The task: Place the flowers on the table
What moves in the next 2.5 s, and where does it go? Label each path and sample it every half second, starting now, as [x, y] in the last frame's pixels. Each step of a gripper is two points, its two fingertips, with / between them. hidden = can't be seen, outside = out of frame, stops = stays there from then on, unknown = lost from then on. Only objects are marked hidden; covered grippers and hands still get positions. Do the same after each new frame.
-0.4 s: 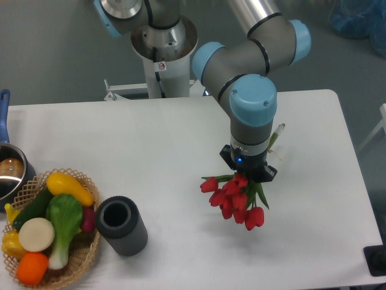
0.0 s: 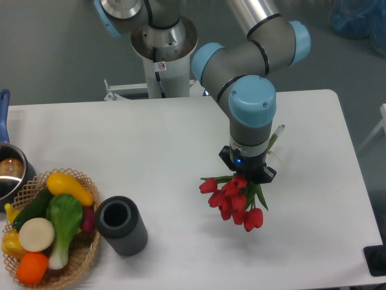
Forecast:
bouquet of red tulips: [244, 185] [230, 193] [211, 203] [196, 211] stops
gripper: [247, 181]/[246, 180] [240, 187]/[238, 186] [207, 202]/[205, 201] [204, 212]/[196, 206] [210, 214]/[193, 200] [244, 198]/[214, 181]

